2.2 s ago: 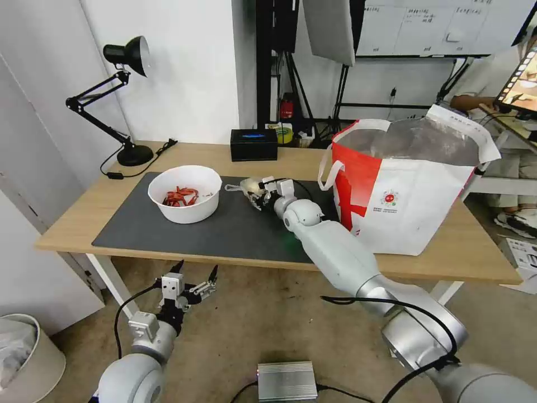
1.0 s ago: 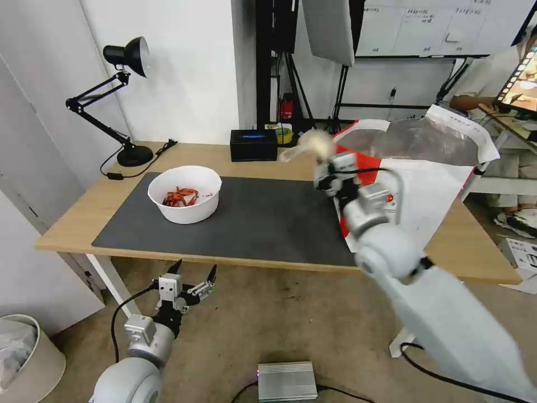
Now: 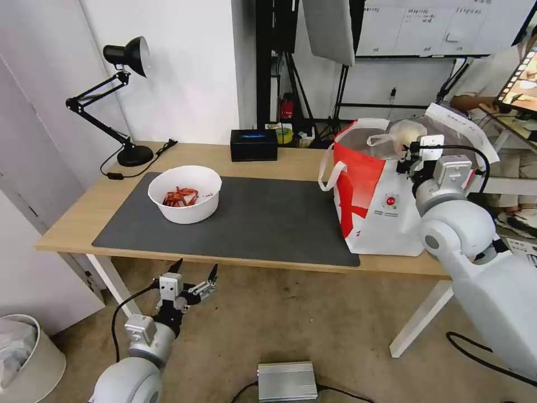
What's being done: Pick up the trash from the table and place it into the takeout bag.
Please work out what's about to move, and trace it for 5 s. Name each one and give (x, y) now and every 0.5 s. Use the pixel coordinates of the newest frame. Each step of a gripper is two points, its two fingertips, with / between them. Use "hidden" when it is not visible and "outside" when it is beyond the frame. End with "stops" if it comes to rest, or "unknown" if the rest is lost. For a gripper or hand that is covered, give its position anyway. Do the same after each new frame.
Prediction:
robot's left gripper: (181, 261)/(217, 266) (181, 260)/(217, 264) (181, 260)/(217, 264) (179, 260)/(216, 264) (169, 256)/(206, 260) (169, 253)/(205, 257) (169, 254)/(206, 259) (164, 253)/(201, 256) (127, 220)/(164, 216) (119, 195)/(154, 186) (120, 197)/(152, 186)
robot's right gripper: (409, 141)/(406, 141) (422, 140)/(394, 142) (435, 135)/(388, 138) (367, 126)/(329, 129) (333, 203)/(302, 220) (347, 232)/(312, 243) (352, 246)/(316, 255) stops

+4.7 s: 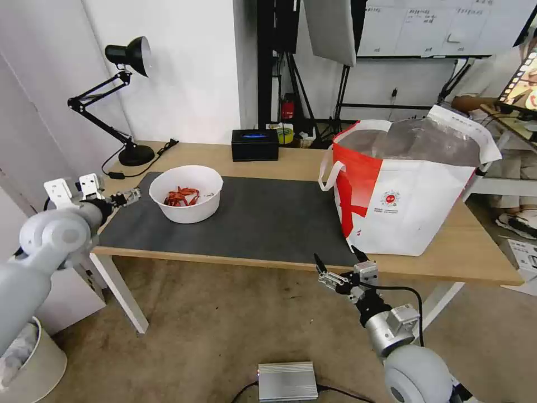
white bowl with red shells: (185, 194) (185, 194) (185, 194) (185, 194) (192, 193) (193, 199) (227, 188) (258, 163) (293, 137) (329, 121) (364, 110)
robot's left gripper: (105, 196)/(139, 187) (133, 196)/(163, 185) (144, 194)/(173, 184) (145, 200)/(173, 191) (160, 197)/(169, 194) (162, 193)/(162, 193) (192, 177)/(193, 177) (218, 151)/(218, 151) (249, 126)/(250, 126) (284, 99)/(285, 99) (314, 98)/(314, 98)

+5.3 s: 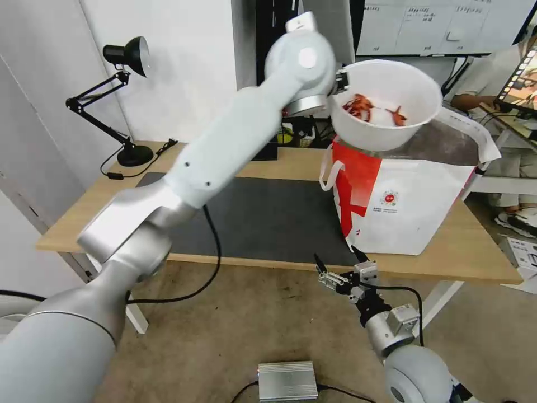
white bowl with red shells: (386, 104) (395, 113) (379, 129) (385, 128) (383, 122) (383, 133) (371, 149) (364, 166) stops
robot's left gripper: (335, 90)/(336, 90) (346, 99)/(347, 99) (332, 119)/(333, 119) (343, 111)/(343, 111) (339, 108)/(339, 108) (351, 112)/(351, 112) (350, 113)/(369, 111) (342, 112)/(386, 106) (260, 151)/(296, 144) (192, 195)/(225, 190) (175, 215)/(209, 215)

